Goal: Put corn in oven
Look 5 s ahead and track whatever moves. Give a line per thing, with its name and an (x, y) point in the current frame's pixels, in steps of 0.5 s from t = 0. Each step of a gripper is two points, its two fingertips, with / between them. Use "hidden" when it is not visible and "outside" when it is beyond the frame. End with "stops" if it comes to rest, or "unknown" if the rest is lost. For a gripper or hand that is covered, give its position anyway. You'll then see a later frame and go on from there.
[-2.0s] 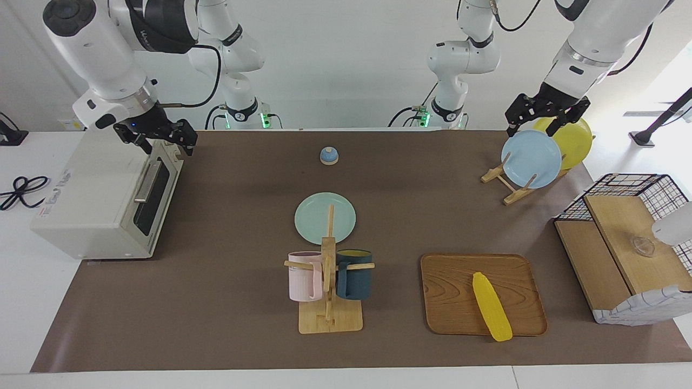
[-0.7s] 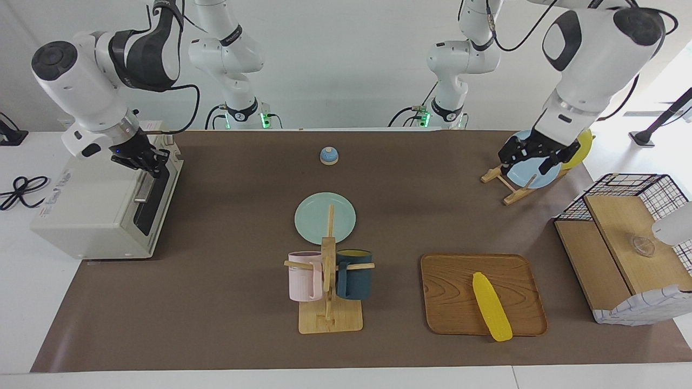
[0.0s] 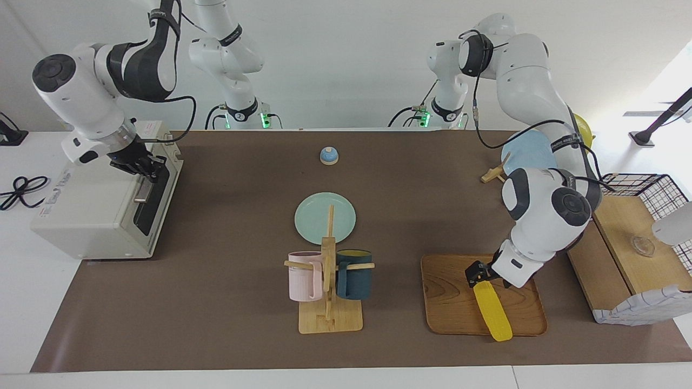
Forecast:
yellow corn cob: (492, 307) (492, 307) (491, 305) (473, 262) (407, 199) (354, 190) (338, 205) (331, 210) stops
oven door with glass window: (156, 194) (156, 194) (156, 195) (163, 197) (178, 204) (185, 209) (188, 212) stops
robot's left gripper: (474, 285)/(507, 285) (476, 306)/(508, 305) (480, 308)/(498, 308) (470, 263)/(489, 263) (392, 195)/(410, 194) (341, 189)/(358, 190) (323, 207)/(340, 208) (317, 209)/(336, 209) (335, 209)/(364, 208) (419, 197)/(451, 197) (495, 160)/(530, 159)
robot's right gripper: (154, 180)/(155, 180) (148, 182)/(148, 182) (148, 183)/(148, 183) (166, 187)/(166, 187) (199, 204)/(200, 204) (215, 220)/(215, 220) (219, 227)/(219, 227) (258, 228)/(258, 228) (266, 224)/(279, 224) (334, 218)/(354, 222) (348, 225)/(362, 227)

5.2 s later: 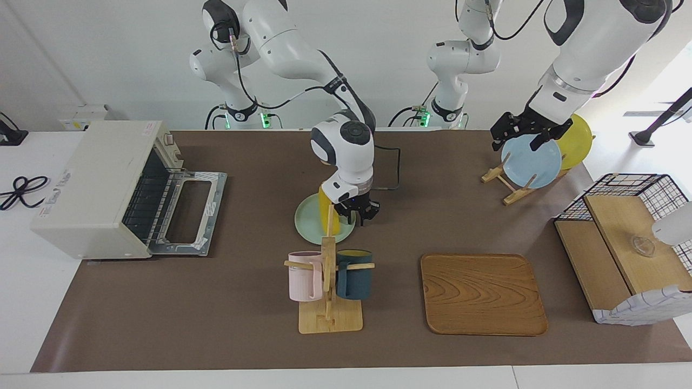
yellow corn cob: (329, 210) (322, 210) (269, 212) (209, 209) (167, 206) (144, 201) (153, 198) stops
pale green plate: (325, 218) (319, 216) (279, 215) (222, 214) (179, 210) (156, 203) stops
robot's left gripper: (498, 149)/(533, 148) (499, 145)/(534, 144) (500, 145)/(536, 143) (509, 140)/(547, 139) (510, 152)/(546, 150) stops
robot's right gripper: (350, 223)/(361, 225) (346, 218)/(348, 218) (314, 219)/(315, 219) (251, 218)/(252, 218) (210, 212)/(210, 212) (183, 201)/(184, 202) (185, 202)/(186, 202) (178, 201)/(178, 201) (170, 201)/(185, 202) (182, 202)/(204, 204) (222, 215)/(223, 215)

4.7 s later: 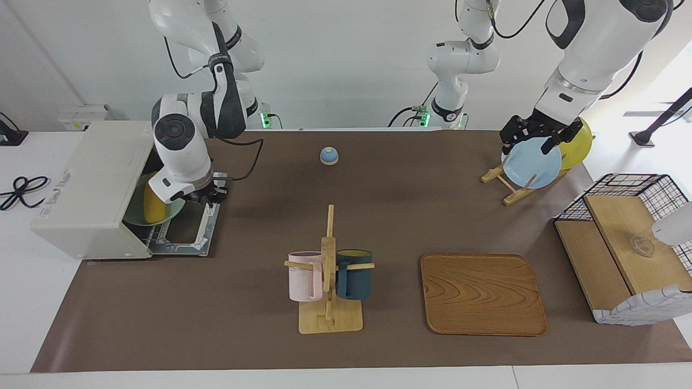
pale green plate: (154, 199) (154, 199) (154, 199) (154, 199) (146, 197) (137, 196) stops
oven door with glass window: (189, 213) (189, 213) (189, 213) (189, 213) (180, 206) (165, 199) (156, 194) stops
robot's right gripper: (200, 205)/(210, 206) (231, 219)/(232, 219) (227, 220)/(227, 220) (219, 219)/(220, 219) (211, 209)/(211, 209) (157, 183)/(157, 183) (135, 159)/(144, 160) (126, 147)/(157, 148) (131, 148)/(172, 148) (148, 143)/(187, 144) (137, 143)/(177, 144)

